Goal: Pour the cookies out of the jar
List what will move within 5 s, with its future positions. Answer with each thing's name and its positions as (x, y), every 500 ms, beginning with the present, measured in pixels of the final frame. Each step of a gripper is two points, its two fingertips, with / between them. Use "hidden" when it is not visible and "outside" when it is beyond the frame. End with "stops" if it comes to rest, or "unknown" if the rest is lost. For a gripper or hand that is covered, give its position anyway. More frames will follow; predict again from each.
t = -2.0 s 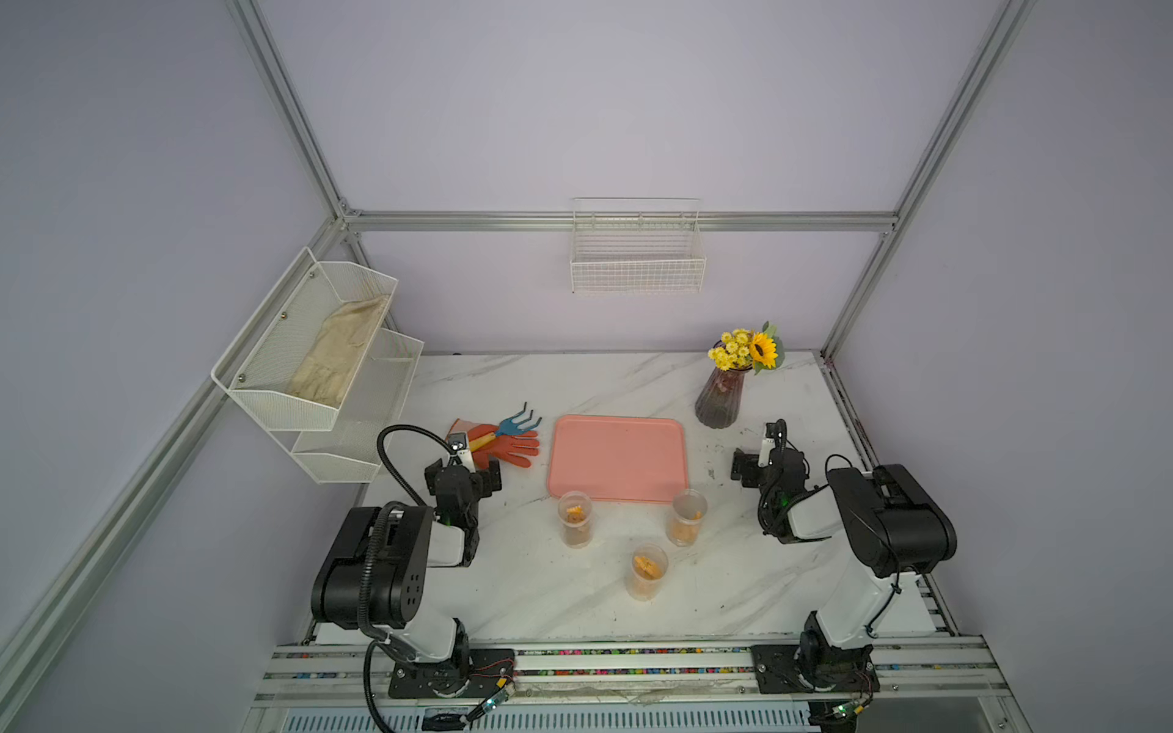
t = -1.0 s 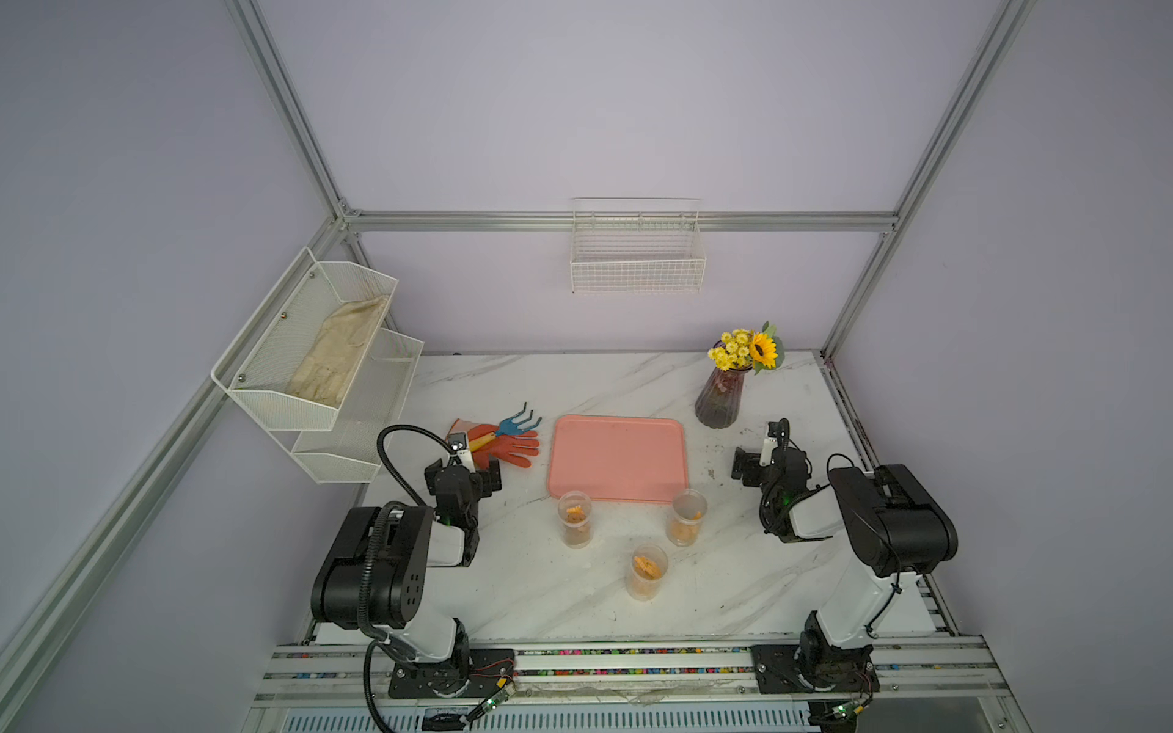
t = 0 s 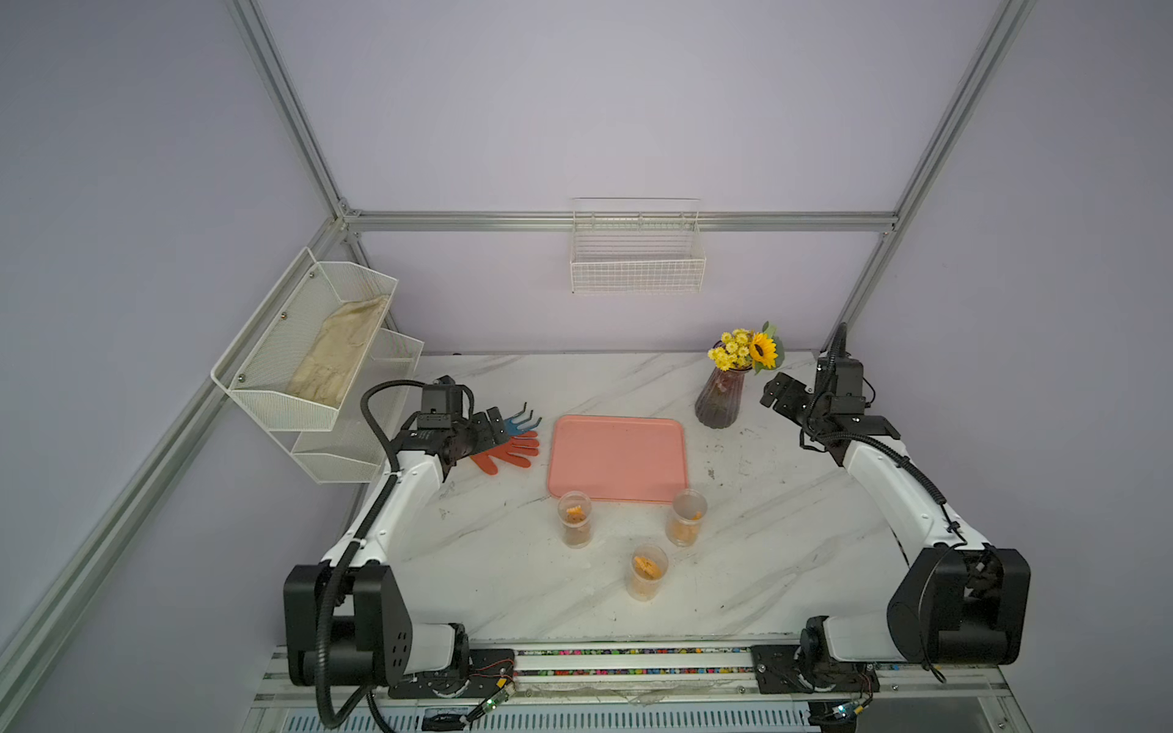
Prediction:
robot's left gripper: (459, 442)/(502, 425) (519, 461)/(558, 447) (551, 478)/(589, 468) (556, 481)/(594, 472) (555, 482)/(594, 472) (552, 483)/(591, 472) (552, 487)/(591, 475) (550, 493)/(589, 480) stops
robot's right gripper: (769, 386)/(808, 408) (746, 403)/(777, 427) (708, 421)/(740, 441) (674, 441)/(711, 456) (660, 460)/(699, 472) (661, 488)/(708, 489) (670, 508)/(718, 505) (672, 520)/(717, 518) stops

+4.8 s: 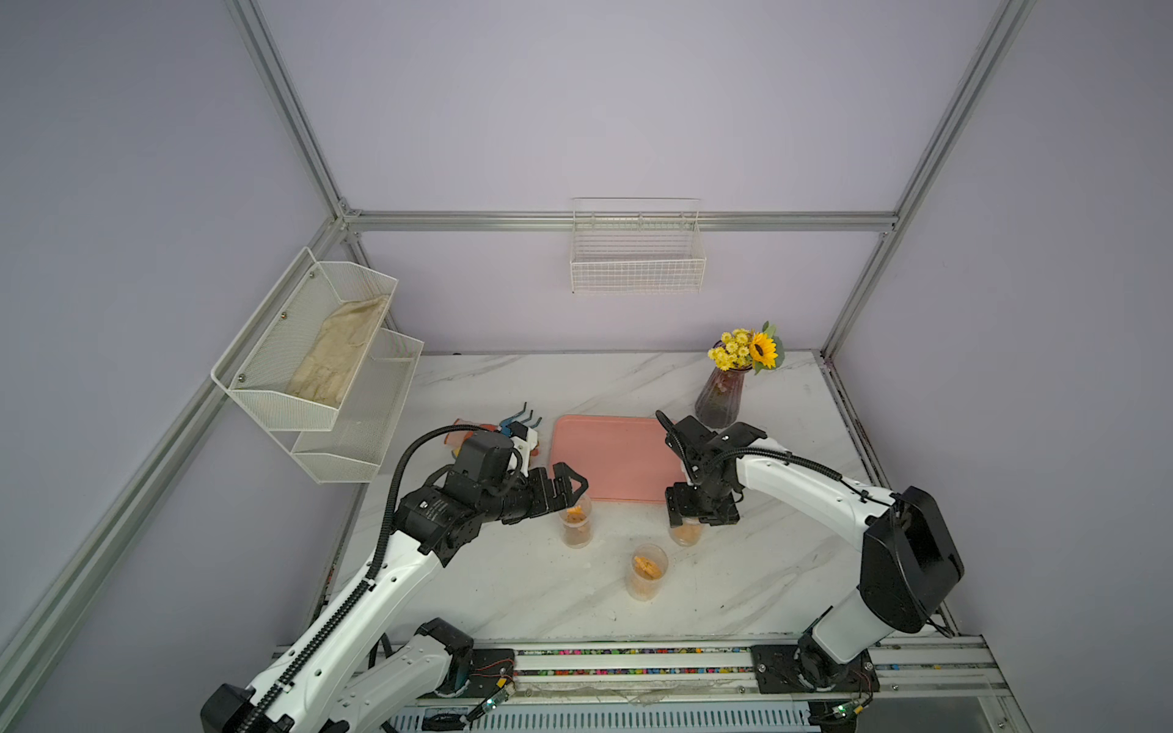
clear plastic cookie jar: (686, 519) (686, 519) (686, 517) (687, 511) (653, 445) (635, 411) (619, 385) (608, 395) (600, 406) (596, 417) (593, 425)
clear plastic jar lid: hidden hidden hidden hidden hidden hidden (649, 383) (638, 394) (632, 403) (629, 412) (627, 420)
robot's left gripper: (546, 498)/(586, 484) (543, 497)/(584, 483) (542, 498)/(582, 485) (541, 498)/(582, 485) (542, 480)/(582, 467) (565, 425)/(583, 399) (577, 418)/(585, 389) (582, 419)/(585, 388) (582, 428)/(585, 397) stops
robot's right gripper: (671, 524)/(710, 524) (670, 525)/(709, 524) (674, 525)/(706, 525) (674, 518)/(707, 518) (641, 449)/(670, 454) (627, 405)/(644, 421) (619, 376)/(626, 395) (599, 392)/(604, 411) (604, 405)/(607, 424) (602, 414)/(604, 432) (603, 423)/(606, 439)

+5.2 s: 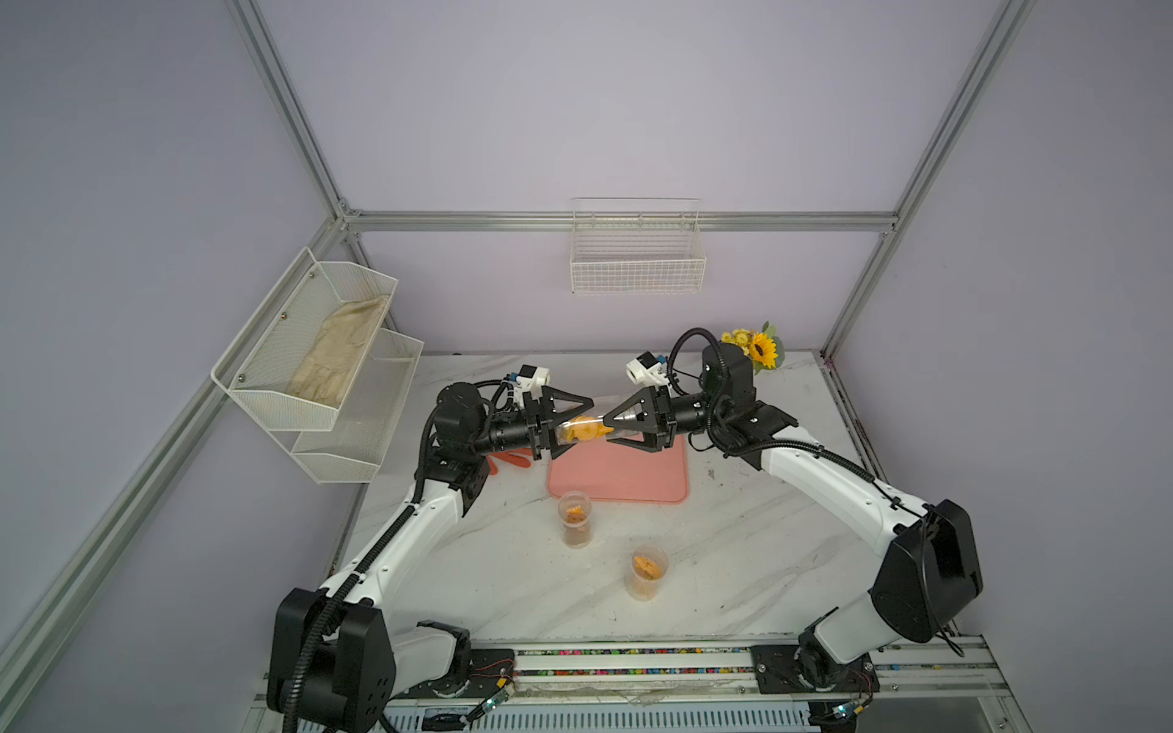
clear plastic jar lid: (629, 420) (629, 420) (629, 420) (629, 421) (630, 421) (630, 422) (631, 424) (634, 425) (636, 425) (642, 429) (647, 434)
robot's right gripper: (604, 423)/(607, 438) (605, 422)/(607, 438) (605, 422)/(609, 438) (605, 418)/(613, 443) (623, 405)/(628, 432) (624, 408)/(628, 429) (627, 410)/(630, 430) (630, 412)/(633, 430) (632, 418)/(636, 422) (639, 439)/(643, 420) (645, 450)/(652, 416)

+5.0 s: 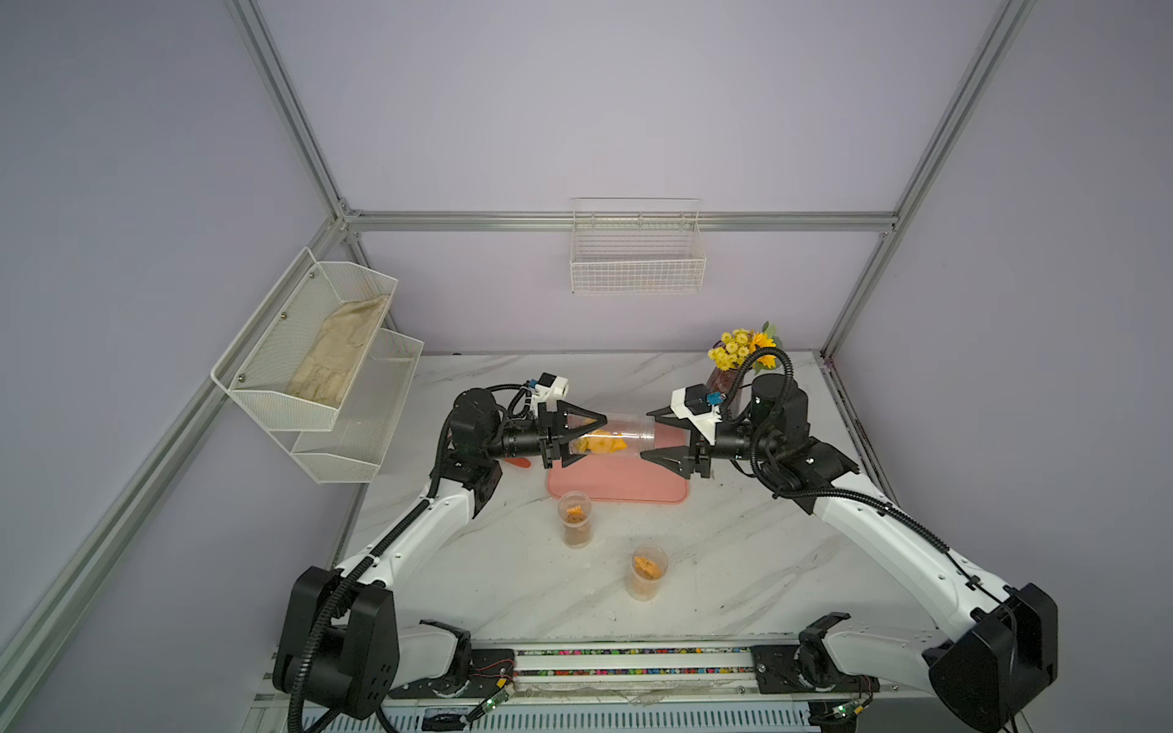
clear plastic jar lid: (647, 434) (627, 420) (627, 420) (637, 422) (646, 425) (654, 427) stops
robot's left gripper: (601, 439)/(602, 420) (587, 430)/(587, 409) (587, 430)/(587, 409) (593, 433)/(594, 412) (607, 436)/(608, 416) (613, 432)/(613, 413) (615, 434)/(615, 414) (615, 432)/(615, 412) (617, 427)/(618, 407) stops
robot's right gripper: (645, 450)/(652, 416) (675, 431)/(689, 398) (667, 359)/(686, 359) (658, 369)/(662, 398) (660, 398)/(662, 429) (663, 406)/(664, 437) (661, 407)/(661, 438) (657, 413)/(659, 441) (652, 413)/(656, 438) stops

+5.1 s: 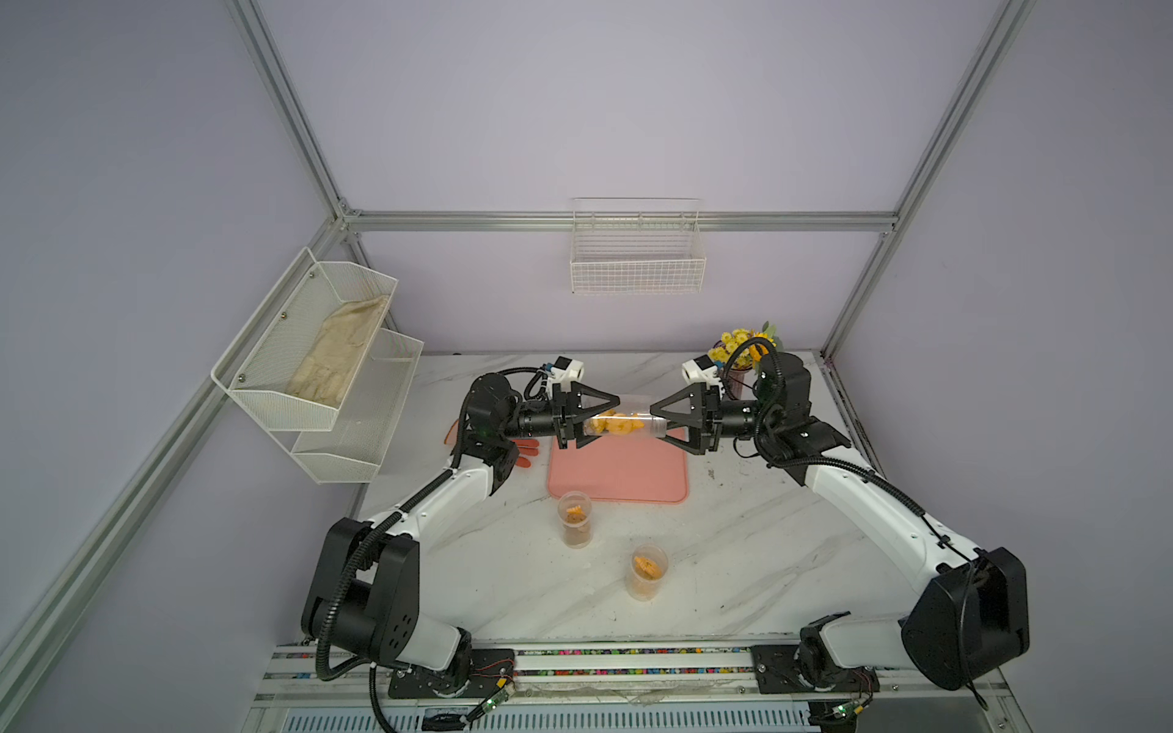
clear plastic cookie jar: (625, 420) (625, 420) (625, 417) (625, 416) (624, 416) (629, 420) (640, 429) (646, 435) (647, 436) (634, 423) (632, 418)
clear plastic jar lid: (660, 420) (660, 418) (660, 416) (660, 414) (660, 414) (665, 420) (674, 431) (681, 438) (682, 440) (667, 424) (665, 418)
robot's right gripper: (651, 410)/(652, 432) (653, 408)/(654, 431) (655, 408)/(656, 428) (655, 407)/(655, 424) (656, 414)/(657, 415) (656, 430)/(659, 405) (667, 449)/(676, 415) (675, 458)/(685, 421) (678, 459)/(689, 421) (680, 455)/(699, 407) (699, 376)/(723, 367)

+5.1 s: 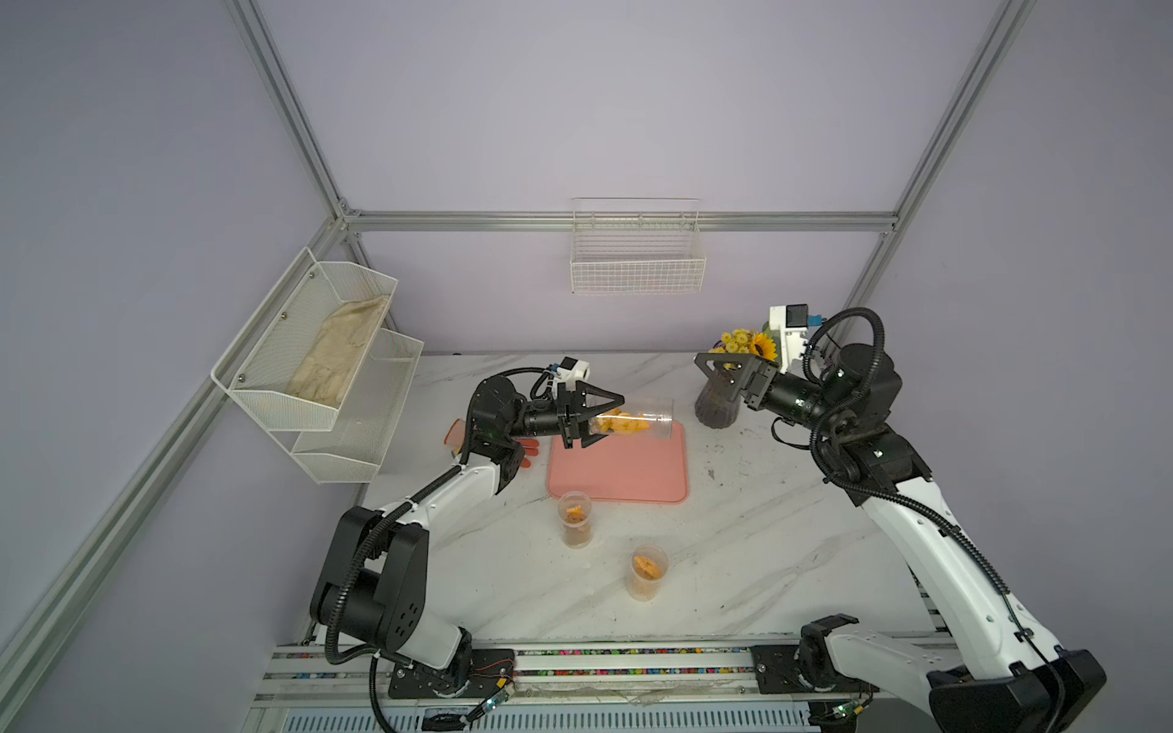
clear plastic jar lid: (665, 418) (665, 418) (665, 418) (665, 419) (665, 419) (665, 418) (673, 423) (688, 424) (711, 426) (729, 438) (722, 458)
robot's right gripper: (697, 358)/(714, 362) (672, 388)/(677, 417) (667, 398)/(665, 427) (662, 408)/(660, 432) (661, 412)/(660, 434) (661, 418)/(661, 432) (665, 440)/(671, 418) (672, 452)/(683, 415) (695, 435)/(713, 397) (711, 454)/(738, 444) (710, 490)/(739, 495)

